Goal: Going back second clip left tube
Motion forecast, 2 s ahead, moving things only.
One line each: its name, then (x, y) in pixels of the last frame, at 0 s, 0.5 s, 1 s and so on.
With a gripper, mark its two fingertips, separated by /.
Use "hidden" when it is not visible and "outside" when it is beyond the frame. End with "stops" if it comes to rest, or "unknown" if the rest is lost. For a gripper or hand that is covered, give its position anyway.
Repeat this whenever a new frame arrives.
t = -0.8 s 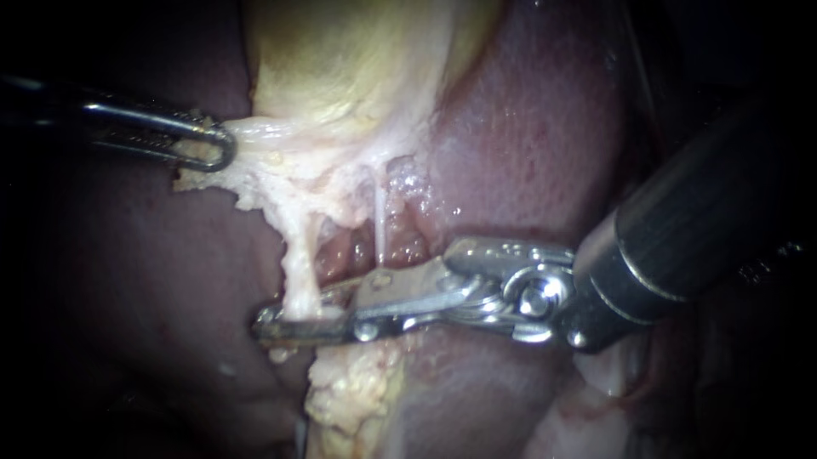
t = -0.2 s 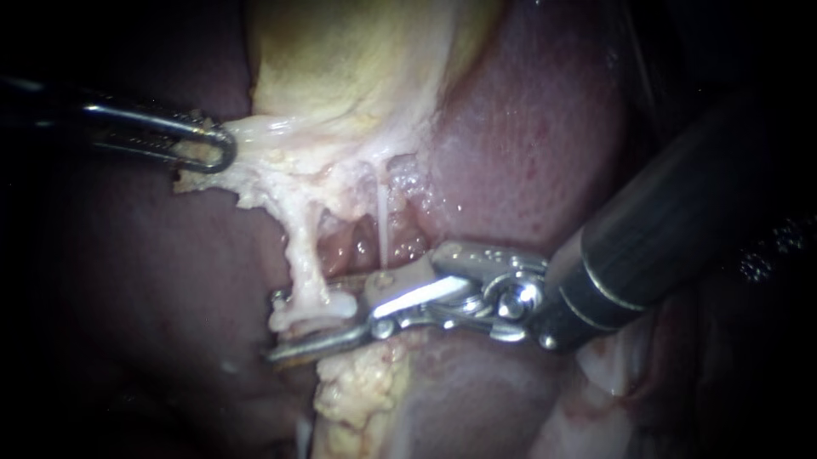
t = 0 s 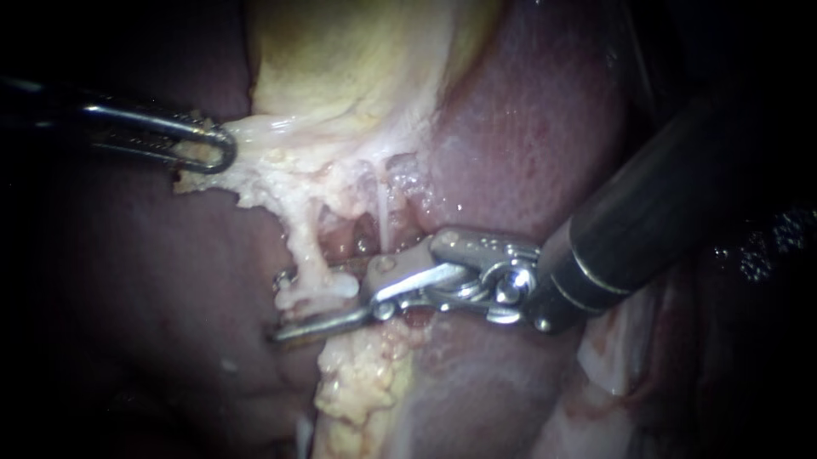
yellow gallbladder with ducts: (354, 92) (354, 92) (354, 92) (356, 93) (370, 102)
white surgical clip: (319, 289) (322, 280) (322, 286) (325, 292) (339, 297)
left gripper: (235, 154)/(227, 144) (234, 154)/(226, 144) (233, 155)/(225, 145) (238, 159)/(230, 148) (266, 174)/(259, 164)
right gripper: (278, 278)/(271, 337) (292, 240)/(285, 307) (363, 237)/(359, 310) (428, 233)/(427, 311) (466, 228)/(467, 306)

